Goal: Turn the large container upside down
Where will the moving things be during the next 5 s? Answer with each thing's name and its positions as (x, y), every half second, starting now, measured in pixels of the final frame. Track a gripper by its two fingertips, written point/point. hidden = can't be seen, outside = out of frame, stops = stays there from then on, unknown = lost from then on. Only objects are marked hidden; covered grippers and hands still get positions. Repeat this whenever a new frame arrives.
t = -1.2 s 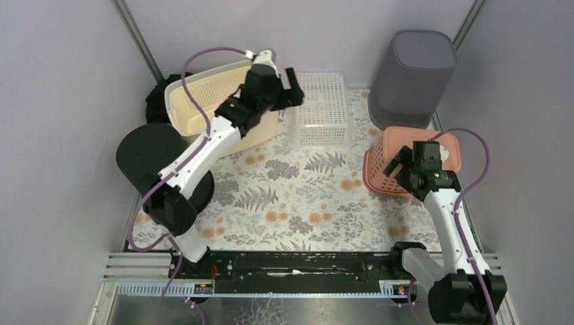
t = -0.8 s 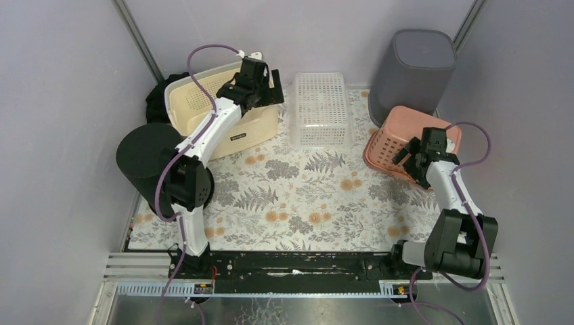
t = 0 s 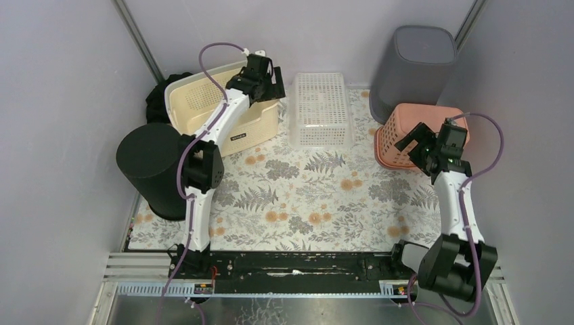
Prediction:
large cream basket: (223, 109) (213, 108) (212, 106) (258, 106) (284, 116) (313, 133) (323, 161) (324, 158) (344, 166) (337, 179) (309, 179)
black round bin: (163, 170) (163, 170) (162, 171) (162, 176) (162, 177) (162, 176) (160, 177) (152, 181) (147, 182) stops
robot's left gripper: (254, 97)/(276, 92) (261, 101)/(265, 100) (253, 89)/(256, 89) (255, 67)/(257, 66) (268, 86)/(269, 84) (276, 97)/(275, 96) (288, 138)/(287, 137) (274, 149)/(273, 141) (266, 164)/(276, 155) (261, 144)/(279, 136) (257, 140)/(279, 135)
robot's right gripper: (396, 144)/(415, 161) (392, 138)/(409, 154) (389, 136)/(405, 151) (389, 135)/(405, 148) (394, 129)/(413, 141) (397, 130)/(419, 142) (397, 132)/(418, 145) (388, 137)/(407, 149) (383, 142)/(400, 154) (386, 151)/(405, 164) (340, 174)/(350, 178)

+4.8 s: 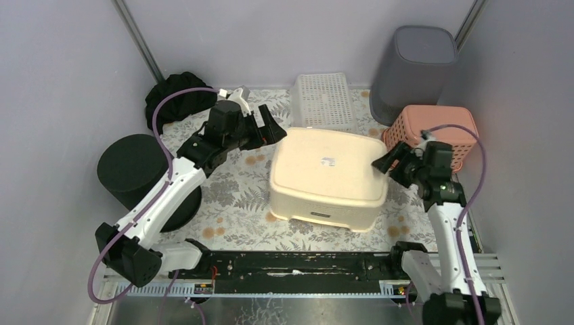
large cream basket: (329, 179) (278, 180) (275, 177) (273, 166) (269, 141) (278, 106) stops
white mesh basket: (323, 110) (323, 110) (323, 110) (326, 109) (339, 109) (347, 109) stops
robot's left gripper: (262, 137)/(284, 131) (246, 153)/(269, 148) (230, 176)/(253, 170) (227, 203)/(250, 195) (221, 169)/(242, 157) (226, 119)/(245, 107) (209, 120)/(229, 106) (194, 155)/(214, 142) (197, 164)/(219, 157) (198, 155)/(220, 150) (201, 156)/(224, 152)
robot's right gripper: (373, 163)/(387, 172) (327, 174)/(336, 178) (323, 168)/(333, 173) (318, 161)/(329, 166) (300, 153)/(310, 157) (267, 166)/(280, 166) (267, 172)/(287, 170) (330, 165)/(355, 161) (376, 169)/(402, 172) (379, 162)/(404, 167) (382, 160)/(407, 165)

